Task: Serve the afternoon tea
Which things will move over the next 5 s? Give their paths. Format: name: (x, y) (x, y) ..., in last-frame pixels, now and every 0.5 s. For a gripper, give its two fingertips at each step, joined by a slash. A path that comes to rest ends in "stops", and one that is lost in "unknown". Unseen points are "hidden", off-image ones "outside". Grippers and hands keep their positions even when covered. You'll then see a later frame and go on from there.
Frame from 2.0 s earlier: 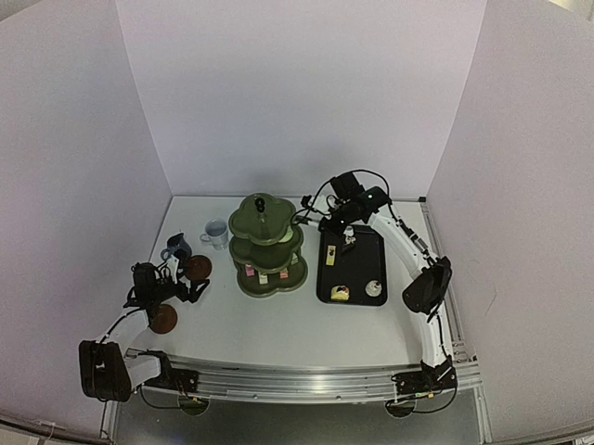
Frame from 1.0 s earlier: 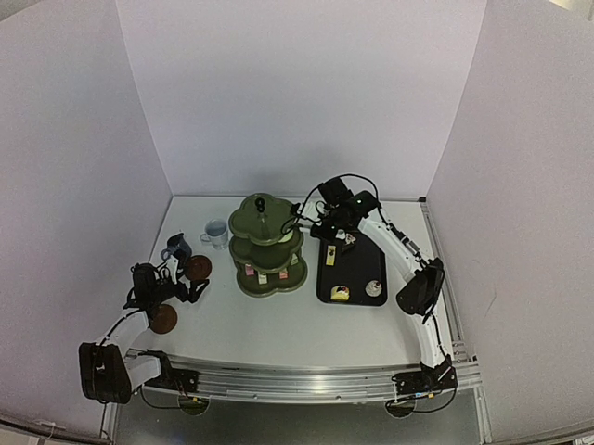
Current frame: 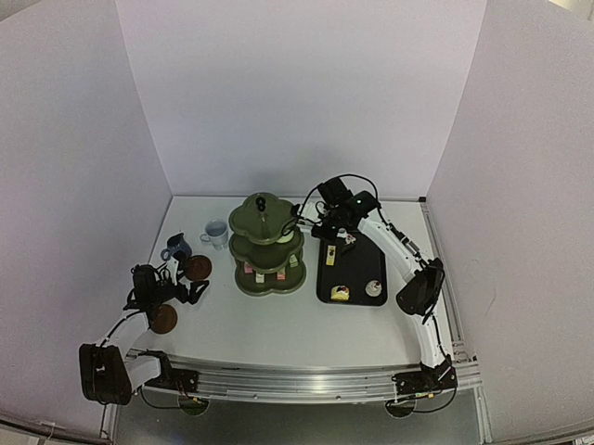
metal tongs: (309, 230) (312, 226) (325, 218) (342, 225) (353, 248) (354, 254) stops
right gripper: (300, 233)/(303, 223) (303, 228)/(306, 219) (316, 219)/(322, 211) (335, 223)/(343, 218) (347, 244)/(357, 242) (348, 249)/(358, 247) stops

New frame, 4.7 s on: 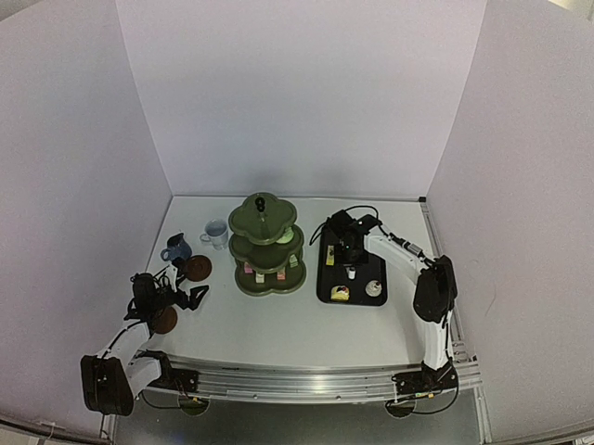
metal tongs: (351, 253) (354, 255) (355, 261) (353, 264) (351, 264) (352, 263) (363, 229) (307, 205) (265, 251) (270, 271) (275, 267)
chocolate cake slice: hidden hidden hidden hidden hidden hidden (355, 186) (276, 162) (219, 222) (230, 248) (242, 242)
left gripper: (180, 258)/(208, 286) (180, 258)/(208, 286) (180, 258)/(208, 286) (180, 258)/(208, 286) (180, 258)/(208, 286) (178, 256)/(207, 284) (171, 248)/(201, 275) (161, 247)/(194, 270) (154, 247)/(188, 267) stops
right gripper: (345, 248)/(355, 248) (349, 250)/(359, 249) (348, 256)/(358, 254) (347, 258)/(357, 257) (346, 258)/(354, 257) (348, 257)/(354, 255) (358, 221)/(364, 220) (300, 202)/(306, 197) (255, 250)/(260, 243) (260, 269)/(264, 263) (265, 264)/(269, 259)

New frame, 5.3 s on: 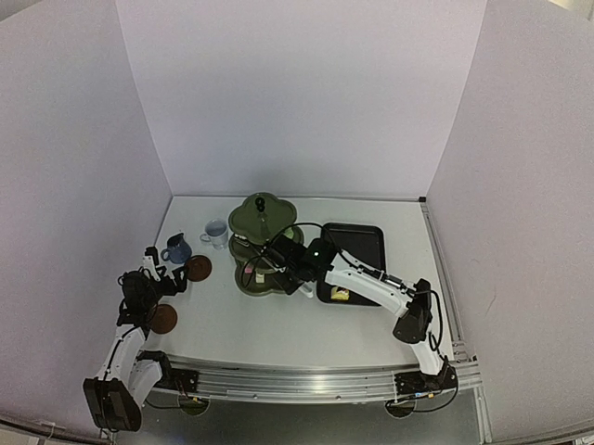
metal tongs: (274, 266) (274, 265) (289, 268) (306, 271) (323, 274) (360, 287) (387, 286) (394, 288) (392, 293) (390, 296) (388, 283)
round white cake with cherry: hidden hidden hidden hidden (373, 288) hidden (373, 288) (373, 288) (373, 288) (372, 287) (368, 265)
right gripper: (265, 263)/(268, 258) (264, 264)/(269, 256) (279, 267)/(286, 258) (296, 269)/(303, 261) (313, 272)/(321, 264) (351, 285)/(359, 277) (378, 283)/(387, 276) (385, 285)/(395, 280) (384, 289)/(394, 284) (383, 291)/(391, 287) (380, 276)/(388, 272)

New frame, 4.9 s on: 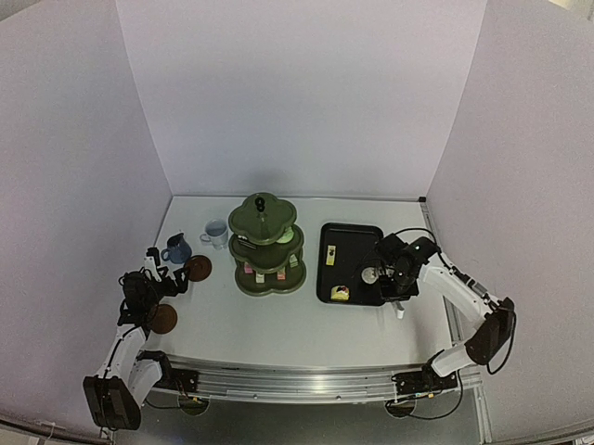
metal tongs: (389, 290) (385, 261) (361, 240) (332, 233) (315, 230) (312, 229) (311, 229) (316, 224) (339, 229) (353, 263) (348, 275)
round white cake with cherry: (369, 275) (362, 238) (334, 216) (299, 208) (279, 206) stops
right gripper: (381, 284)/(389, 280) (377, 255)/(385, 251) (353, 235)/(360, 230) (324, 229)/(331, 224) (307, 227)/(314, 221) (304, 226)/(311, 221) (303, 227)/(311, 220) (307, 222)/(316, 215) (330, 226)/(340, 219) (345, 258)/(355, 254) (340, 271)/(351, 267)

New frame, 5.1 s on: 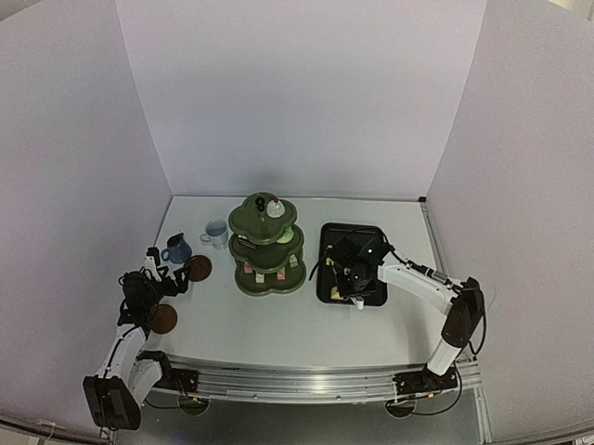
metal tongs: (346, 277) (343, 279) (340, 279) (337, 276) (337, 269) (342, 241) (328, 227) (300, 235) (284, 239) stops
yellow rectangular cake slice: (330, 255) hidden hidden hidden hidden (316, 198) (288, 194) (249, 205) (237, 213) (241, 212) (244, 217)
right gripper: (339, 273)/(349, 269) (336, 273)/(346, 270) (333, 273)/(343, 269) (331, 270)/(340, 267) (331, 263)/(338, 261) (335, 237)/(342, 233) (320, 225)/(326, 220) (291, 234)/(296, 228) (274, 237)/(279, 230) stops

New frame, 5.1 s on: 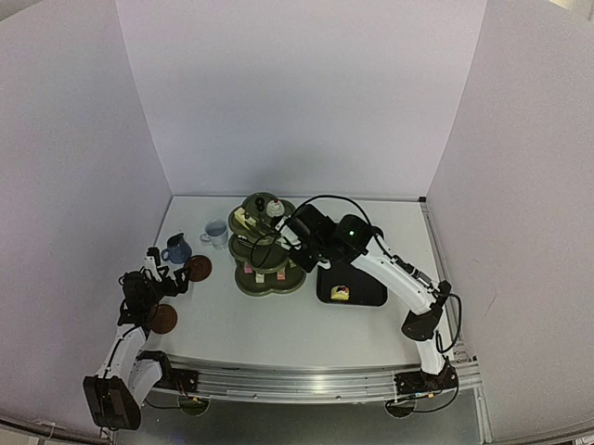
metal tongs: (285, 240) (285, 240) (294, 237) (316, 240) (354, 264) (374, 283) (386, 292) (389, 296) (384, 294) (381, 292) (376, 290)
right gripper: (276, 238)/(280, 232) (275, 240)/(281, 231) (283, 236)/(290, 227) (307, 239)/(315, 231) (345, 264)/(352, 255) (366, 285)/(370, 275) (379, 296)/(380, 287) (383, 300)/(382, 291) (378, 298)/(377, 289) (375, 297)/(374, 288) (369, 295)/(368, 286)

